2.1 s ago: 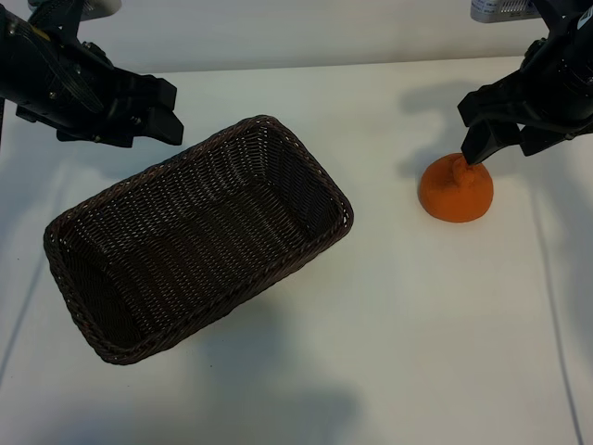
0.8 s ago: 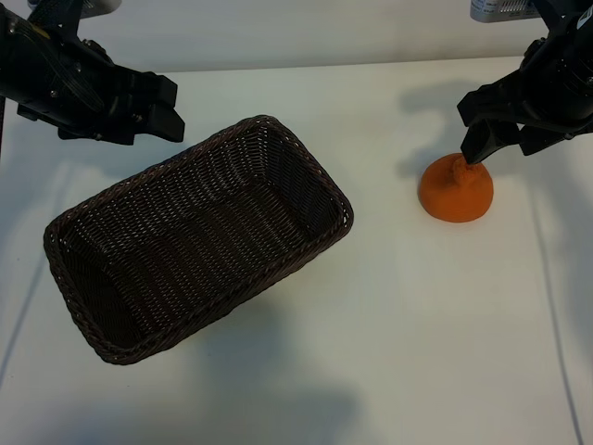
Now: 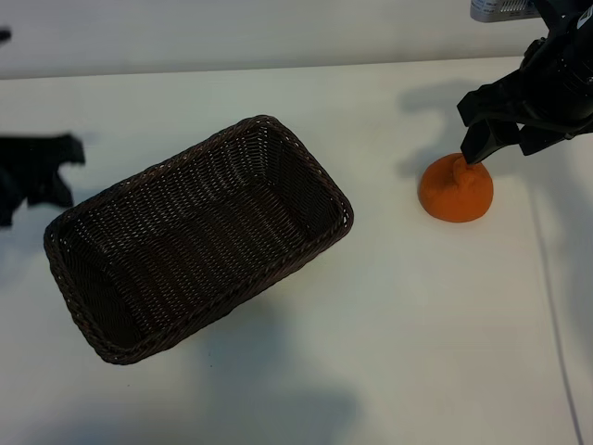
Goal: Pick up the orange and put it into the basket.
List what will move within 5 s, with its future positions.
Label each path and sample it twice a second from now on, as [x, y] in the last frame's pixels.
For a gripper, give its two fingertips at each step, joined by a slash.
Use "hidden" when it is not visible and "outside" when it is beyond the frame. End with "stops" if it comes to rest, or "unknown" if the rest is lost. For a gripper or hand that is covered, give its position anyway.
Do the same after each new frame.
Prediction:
dark brown wicker basket: [198, 239] [198, 239] [198, 239] [200, 239] [203, 237] [216, 238] [241, 246] [230, 203] [219, 160] [230, 136] [270, 159]
robot's left gripper: [14, 204]/[68, 189] [10, 293]/[63, 273] [45, 294]/[92, 273] [80, 291]/[123, 270] [94, 306]/[136, 287] [112, 306]/[125, 300] [133, 296]/[143, 291] [116, 267]/[126, 262] [101, 211]/[111, 207] [119, 167]/[129, 164] [170, 180]/[179, 178]

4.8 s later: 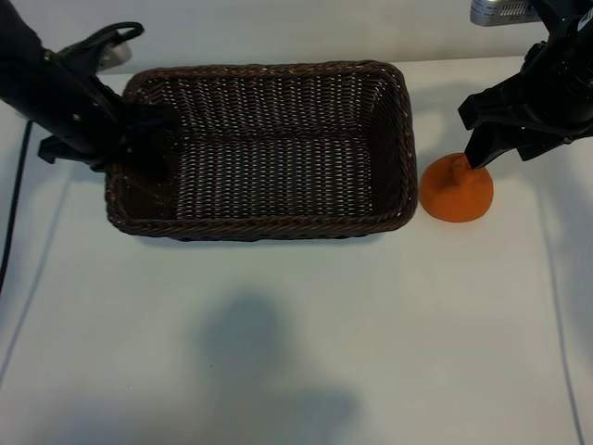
dark brown wicker basket: [263, 151] [280, 172] [284, 176] [294, 175] [299, 177] stops
robot's left gripper: [156, 174]/[166, 172] [181, 194]/[190, 192] [185, 196]/[194, 194] [200, 194]/[209, 193] [202, 194]/[212, 192] [193, 193]/[230, 184] [156, 174]/[199, 168] [136, 80]/[179, 77] outside outside outside

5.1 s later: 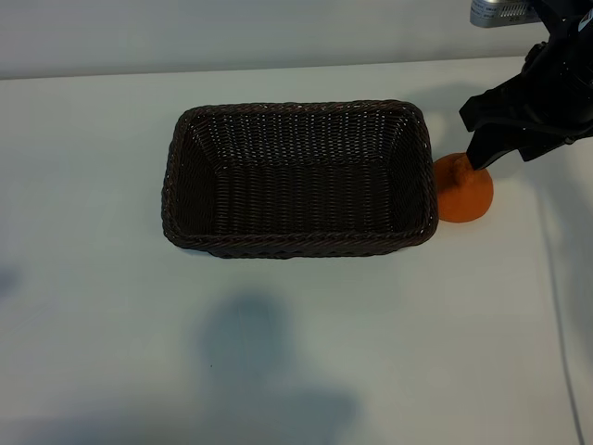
robot's right gripper: [476, 161]/[518, 154] [476, 161]/[518, 154] [476, 160]/[518, 153] [475, 156]/[517, 149] [471, 137]/[513, 130] [480, 118]/[533, 114] [468, 148]/[515, 148] [451, 161]/[495, 160] [449, 155]/[493, 154] stops

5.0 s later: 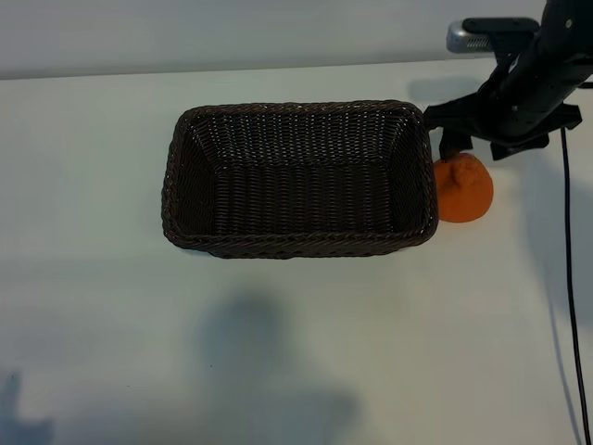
orange: [456, 187] [456, 187] [469, 173] [482, 159] [495, 135] [503, 129] [453, 148] [390, 152] [360, 156] [356, 173] [352, 190]
robot's right gripper: [447, 153]/[490, 153] [445, 169]/[487, 168] [465, 177]/[472, 177] [474, 175]/[480, 174] [498, 119]/[505, 118] [510, 111]/[518, 110] [484, 122]/[490, 121] [379, 141]/[385, 139] [355, 138]/[361, 136] [344, 183]/[350, 181] [327, 187]/[356, 177]

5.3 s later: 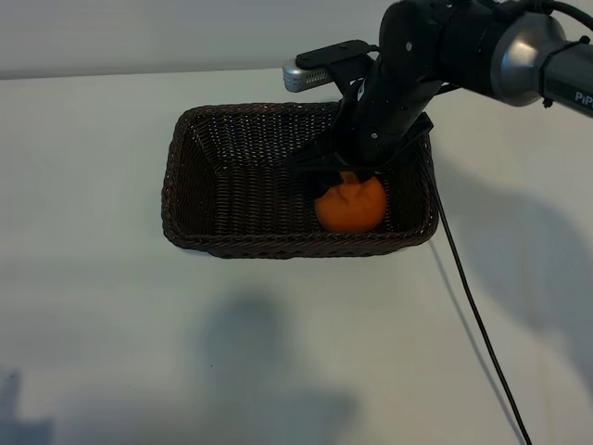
robot's right gripper: [314, 190]/[354, 178] [339, 131]/[380, 113] [485, 54]/[531, 45] outside outside outside outside outside outside outside outside

